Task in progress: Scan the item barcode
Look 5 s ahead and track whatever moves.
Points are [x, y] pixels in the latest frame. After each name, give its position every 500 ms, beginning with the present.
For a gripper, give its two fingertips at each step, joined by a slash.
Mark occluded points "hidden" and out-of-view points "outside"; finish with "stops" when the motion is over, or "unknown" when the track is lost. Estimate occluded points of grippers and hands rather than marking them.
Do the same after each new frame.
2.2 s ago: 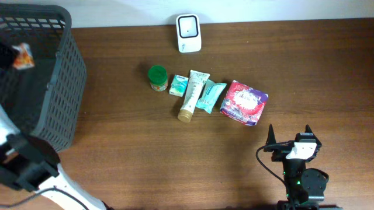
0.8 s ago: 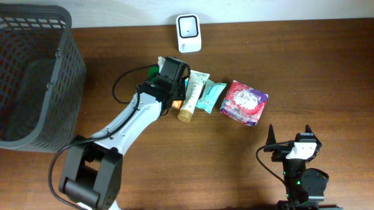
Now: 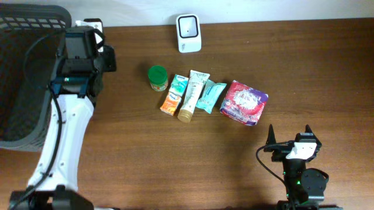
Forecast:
robot's left gripper: [96, 49]/[99, 49] [67, 46]/[67, 46] [58, 42]/[58, 42] [32, 54]/[32, 54] [43, 48]/[43, 48] [32, 53]/[32, 53] [50, 50]/[50, 50] [4, 45]/[31, 33] [108, 75]/[141, 69] [108, 97]/[139, 91] [108, 97]/[139, 91]
robot's right gripper: [273, 126]/[304, 126] [273, 126]/[304, 126] [273, 126]/[304, 126] [273, 126]/[304, 126] [273, 126]/[304, 126] [273, 126]/[304, 126] [273, 126]/[304, 126] [273, 126]/[304, 126] [273, 126]/[304, 126] [244, 140]/[264, 129] [266, 107]/[294, 106]

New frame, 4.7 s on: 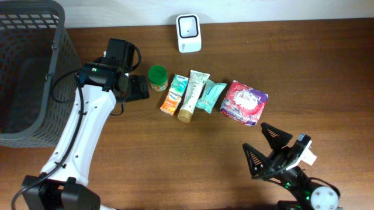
red and purple package: [244, 103] [244, 103] [244, 103] [243, 103] [280, 106] [275, 106] [252, 100] [260, 100] [280, 102] [257, 106] [239, 105]
robot's right gripper: [246, 144]/[263, 125] [264, 92]/[293, 94] [254, 105]/[261, 113] [251, 105]/[257, 111] [290, 104]/[291, 104] [275, 107]/[284, 107] [267, 84]/[296, 87] [260, 101]/[272, 108] [283, 98]/[284, 98] [254, 106]/[263, 106] [255, 93]/[278, 98]

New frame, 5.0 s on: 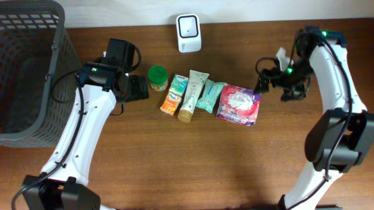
red and purple package: [239, 105] [237, 106] [215, 19] [212, 25] [346, 58] [349, 80] stops
teal wipes pouch: [211, 96] [211, 96] [216, 92] [216, 92] [216, 92] [216, 92] [220, 89] [224, 85] [221, 72] [210, 36] [268, 60]
robot's right gripper: [255, 93]/[278, 98] [245, 112]/[245, 112] [225, 25]/[226, 25] [214, 32]/[214, 32] [346, 63]/[346, 67] [296, 52]/[300, 72] [212, 84]/[235, 87] [216, 92]/[224, 92] [229, 80]/[229, 80] [195, 17]/[195, 17] [219, 26]/[220, 26]

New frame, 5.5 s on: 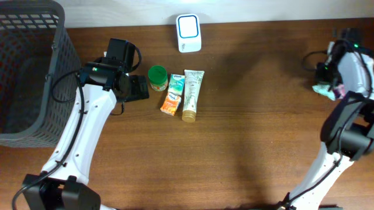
white tube with gold cap: [192, 95] [192, 95] [192, 95] [196, 94] [201, 93] [204, 93] [213, 94] [229, 96] [235, 95] [235, 95] [245, 93]
robot's right gripper: [325, 81]/[327, 82] [253, 50]/[278, 48] [178, 94]/[202, 92] [185, 91]/[202, 97] [198, 97]/[201, 99] [212, 88]/[223, 86] [203, 94]/[208, 92] [232, 96]/[243, 94] [218, 97]/[233, 90] [228, 100]/[241, 94] [242, 96]/[248, 94]

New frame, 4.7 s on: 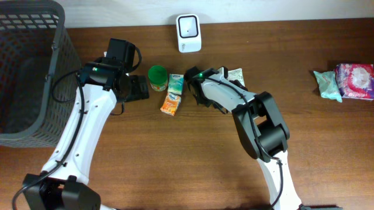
white tube with gold cap: [241, 94] [247, 92] [226, 89] [229, 94] [233, 96] [233, 96] [233, 96] [233, 96] [240, 92] [246, 90] [234, 96]
robot's right gripper: [234, 99]/[247, 92] [247, 93]/[247, 93] [218, 82]/[218, 82] [251, 83]/[257, 88] [233, 95]/[233, 95] [235, 91]/[239, 91] [233, 104]/[236, 104] [237, 85]/[259, 89] [227, 98]/[228, 98] [252, 84]/[252, 84] [218, 79]/[242, 76]

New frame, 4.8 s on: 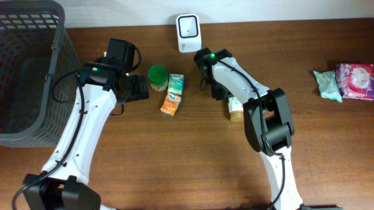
white tube with gold cap: [235, 96] [232, 95] [230, 94] [225, 91] [224, 86] [223, 59] [243, 48] [350, 96] [357, 105] [352, 104] [352, 104]
robot's right gripper: [230, 96]/[243, 94] [223, 88]/[248, 88] [227, 93]/[231, 93] [223, 79]/[231, 78] [223, 86]/[223, 86] [197, 24]/[197, 24] [265, 34]/[265, 34] outside [353, 95]/[358, 107] [264, 57]/[282, 69] [175, 95]/[197, 98]

